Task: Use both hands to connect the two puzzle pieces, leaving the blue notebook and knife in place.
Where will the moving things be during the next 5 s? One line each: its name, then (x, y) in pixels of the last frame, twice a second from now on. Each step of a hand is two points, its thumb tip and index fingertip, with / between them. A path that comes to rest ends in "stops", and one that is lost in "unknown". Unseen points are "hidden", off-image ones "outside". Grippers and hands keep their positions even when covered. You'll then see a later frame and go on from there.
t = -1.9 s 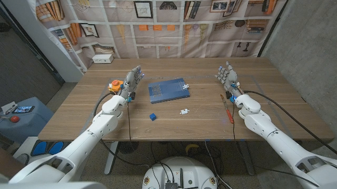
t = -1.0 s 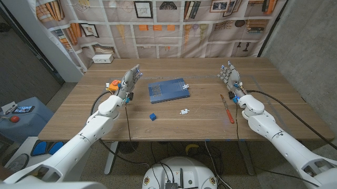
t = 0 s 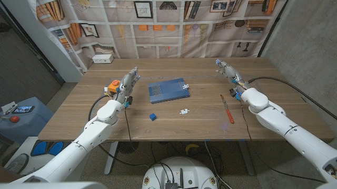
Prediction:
right hand: (216, 71)/(217, 61) (215, 66)/(212, 58) (205, 62)/(206, 56) (202, 65)/(202, 57) (198, 68)/(198, 58) (196, 72)/(195, 59) (194, 75)/(193, 63) (193, 78)/(190, 66) (191, 81)/(189, 70) (190, 85)/(188, 74) (189, 87)/(187, 77)

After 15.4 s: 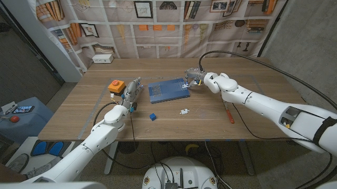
white puzzle piece: (185, 86) (185, 86) (186, 85) (187, 84) (188, 83) (189, 82) (191, 80) (191, 79) (193, 80) (195, 80) (197, 80)
left hand: (143, 86)/(141, 79) (143, 86)/(141, 79) (143, 86)/(141, 79) (143, 86)/(141, 78) (143, 86)/(141, 78) (143, 85)/(142, 76) (144, 83)/(144, 75) (145, 82)/(146, 74) (147, 80)/(149, 74) (152, 82)/(154, 75) (157, 86)/(159, 77)
right hand: (187, 87)/(187, 83) (187, 86)/(187, 83) (188, 86)/(187, 83) (189, 85)/(188, 82) (190, 84)/(189, 81) (191, 82)/(190, 79) (193, 81)/(192, 78) (194, 80)/(193, 77) (195, 80)/(194, 78) (197, 80)/(197, 78) (199, 81)/(199, 78)

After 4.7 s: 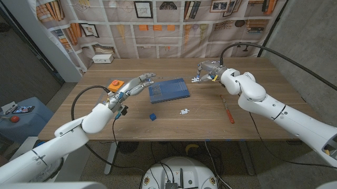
white puzzle piece: (195, 80) (197, 80) (199, 81) (201, 82) (202, 83) (203, 85) (203, 86) stops
left hand: (154, 82)/(156, 75) (159, 88)/(161, 78) (165, 95)/(168, 84) (170, 103)/(174, 91) (175, 110)/(179, 98) (178, 114)/(182, 103) (180, 117)/(183, 108) (180, 119)/(184, 110) (181, 121)/(186, 111) stops
right hand: (197, 80)/(197, 78) (199, 81)/(199, 78) (201, 81)/(201, 79) (203, 83)/(203, 80) (204, 84)/(204, 82) (205, 86)/(205, 84) (205, 87)/(205, 85) stops

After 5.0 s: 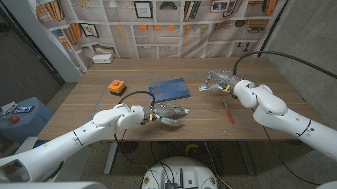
white puzzle piece: (203, 88) (203, 88) (203, 88) (202, 89) (201, 92) (201, 94) (200, 97) (200, 99) (198, 101) (196, 103) (195, 104)
right hand: (205, 89)/(205, 87) (205, 89)/(205, 87) (205, 89)/(205, 87) (205, 90)/(204, 88) (204, 93)/(204, 90) (203, 95)/(203, 93) (203, 98)/(203, 95) (202, 100)/(202, 98) (200, 102)/(200, 100) (199, 104)/(199, 101) (198, 106)/(198, 103)

